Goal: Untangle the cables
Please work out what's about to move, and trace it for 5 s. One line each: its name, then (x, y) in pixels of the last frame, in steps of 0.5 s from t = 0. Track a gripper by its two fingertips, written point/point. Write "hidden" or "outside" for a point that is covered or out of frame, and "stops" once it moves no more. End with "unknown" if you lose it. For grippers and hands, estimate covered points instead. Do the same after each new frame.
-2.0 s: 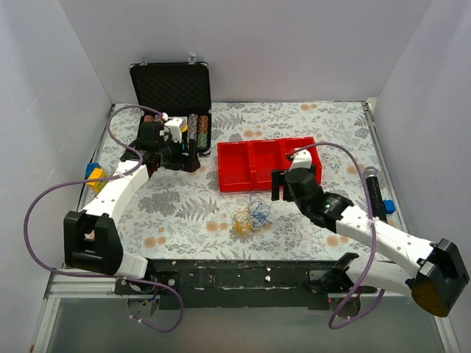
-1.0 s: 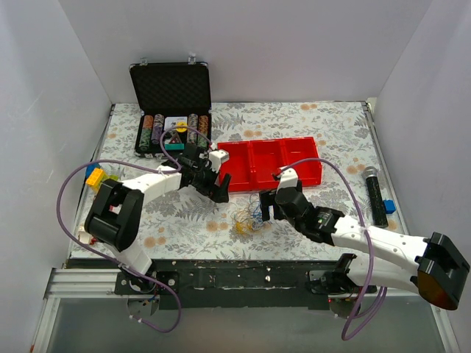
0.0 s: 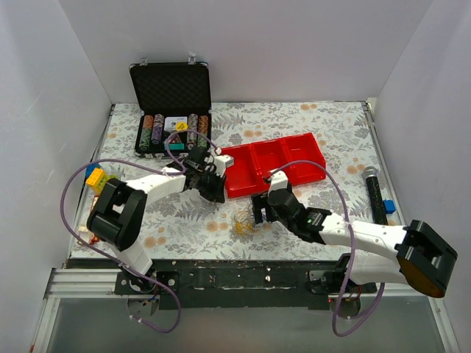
white cable: (247, 213) (243, 209) (233, 186) (238, 144) (227, 99) (216, 73) (242, 106) (247, 116) (234, 99) (237, 98) (241, 133)
yellow cable: (245, 221) (245, 221) (245, 223) hidden hidden hidden (268, 241) stops
blue cable: (258, 213) (259, 217) (259, 221) (265, 229) hidden (275, 246) (279, 244) stops
robot's left gripper: (224, 201)/(225, 202) (222, 188)/(223, 189) (231, 130)/(232, 131) (224, 57)/(225, 58) outside/(217, 0) (220, 9)/(221, 10) (224, 19)/(225, 20) (231, 44)/(233, 45) (230, 12)/(231, 13) (235, 35)/(237, 36) (231, 87)/(233, 88)
robot's right gripper: (253, 208)/(274, 201) (251, 206)/(272, 197) (239, 203)/(259, 192) (241, 225)/(259, 215) (245, 234)/(263, 226) (247, 235)/(266, 226) (252, 235)/(272, 226) (257, 234)/(277, 226) stops

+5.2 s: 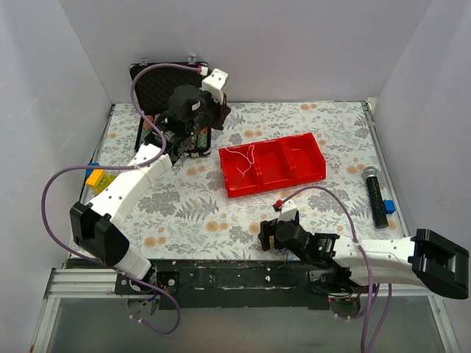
white cable: (241, 154) (242, 166) (243, 168) (246, 170) (247, 171) (247, 171) (248, 171) (249, 170) (249, 170) (247, 170) (242, 169)
robot's left gripper: (230, 109)/(231, 109) (235, 156)/(236, 156) (244, 159)/(245, 160) (241, 148)/(259, 161) (244, 165)/(259, 180) (252, 171)/(262, 181) (251, 173)/(259, 181) (247, 170)/(253, 175) (249, 174)/(256, 182) (253, 178)/(254, 179) (240, 176)/(241, 176)

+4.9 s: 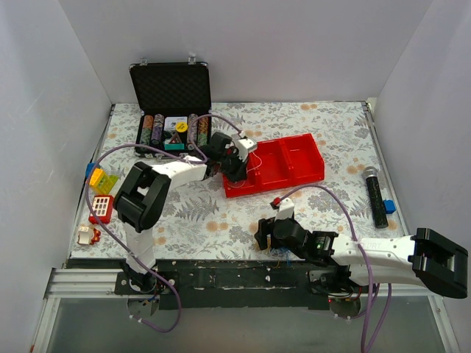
red three-compartment bin: (272, 165) (270, 165) (270, 165) (270, 166) (266, 166) (258, 168) stops
white cable: (244, 170) (236, 168) (235, 168) (235, 168) (233, 167) (227, 167) stops
yellow cable: (268, 241) (268, 241) (268, 241) (268, 241) (268, 241) (268, 241) (268, 241) (268, 241) (267, 241) (265, 237) (261, 228)
knotted yellow cable: (262, 242) (262, 242) (262, 242) (262, 242) (262, 242) (262, 242) (262, 242) (262, 242) (262, 241) (260, 238) (257, 229)
robot's left gripper: (246, 177)/(247, 178) (231, 169)/(233, 170) (224, 160)/(238, 168) (212, 158)/(231, 166) (213, 172)/(222, 176) (203, 176)/(214, 181) (221, 174)/(235, 189) (256, 212)/(264, 227) (268, 222)/(272, 235) (272, 224)/(273, 228) (270, 222)/(271, 223)
robot's right gripper: (255, 235)/(273, 228) (254, 237)/(272, 230) (254, 235)/(272, 228) (256, 206)/(277, 201) (272, 191)/(293, 189) (272, 204)/(291, 201) (274, 213)/(292, 211) (280, 214)/(297, 213) (284, 212)/(300, 211) stops

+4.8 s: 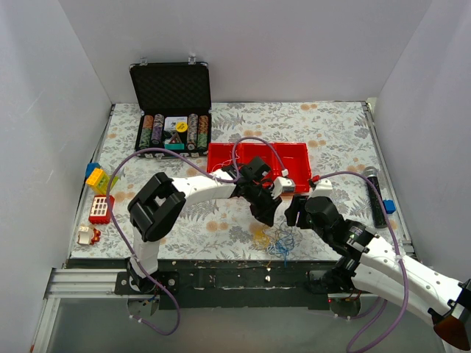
yellow cable: (264, 236) (256, 216) (249, 215) (247, 213) (248, 208) (250, 198) (251, 162) (255, 131) (233, 95) (244, 132) (250, 160)
knotted yellow cable: (260, 237) (253, 217) (245, 215) (244, 214) (245, 214) (245, 212) (246, 214) (252, 217) (245, 249) (239, 267) (239, 267)
blue cable: (281, 243) (269, 232) (261, 224) (260, 224) (250, 230) (242, 233) (247, 236) (250, 238) (250, 237) (252, 235) (256, 235)
robot's left gripper: (272, 224)/(273, 226) (264, 205)/(265, 205) (256, 204)/(257, 205) (257, 201)/(257, 202) (260, 200)/(260, 201) (268, 166)/(268, 167) (265, 116)/(265, 118) (255, 85)/(256, 86) outside/(190, 3) (244, 80)/(245, 82) (263, 121)/(264, 122)
robot's right gripper: (286, 212)/(302, 211) (281, 211)/(298, 210) (266, 205)/(285, 199) (260, 208)/(276, 200) (251, 208)/(267, 202) (242, 212)/(258, 207) (252, 227)/(268, 222) (257, 229)/(272, 224) (253, 228)/(269, 223) (258, 223)/(274, 218) (269, 211)/(284, 208)

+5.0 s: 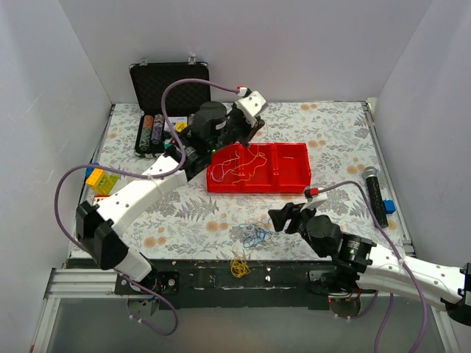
yellow cable: (250, 161) (258, 168) (262, 151) (258, 164) (257, 169) (258, 167) (259, 164) stops
robot's left gripper: (264, 122)/(265, 123) (269, 133)/(270, 134) (272, 119)/(273, 120) (261, 140)/(262, 141) (254, 146)/(265, 155) (246, 155)/(261, 175) (233, 221)/(235, 239) (239, 239)/(239, 254) (241, 246)/(241, 258) (239, 232)/(239, 248) (242, 245)/(239, 261)
robot's right gripper: (269, 211)/(284, 208) (277, 211)/(292, 209) (278, 214)/(293, 212) stops

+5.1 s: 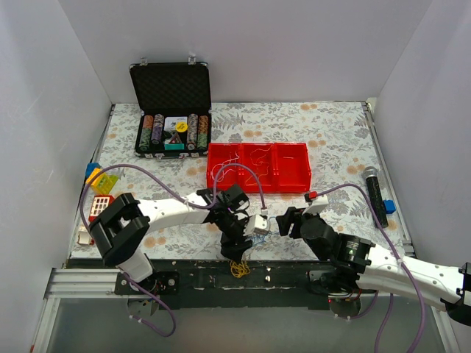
knotted yellow cable: (239, 267) (244, 268) (249, 262) (266, 229) (270, 198) (272, 181) (263, 161) (261, 146) (264, 146) (262, 144) (255, 136)
blue cable: (256, 235) (256, 235) (256, 235) (256, 234) (257, 233) (252, 229) (250, 217) (257, 206) (262, 206) stops
robot's left gripper: (242, 248)/(240, 263) (243, 258)/(242, 259) (255, 238)/(255, 239) (268, 190)/(268, 191) (268, 156)/(269, 157) (271, 133)/(272, 134) (267, 85)/(268, 87) (258, 70)/(259, 72) (261, 75)/(263, 77) (257, 74)/(258, 75) (229, 41)/(231, 43)
robot's right gripper: (277, 217)/(293, 215) (277, 216)/(293, 214) (277, 214)/(293, 212) (276, 199)/(295, 195) (270, 188)/(291, 182) (255, 191)/(270, 186) (264, 225)/(271, 222) (260, 215)/(278, 209) (253, 189)/(275, 179) (262, 177)/(262, 177) (264, 215)/(277, 211)

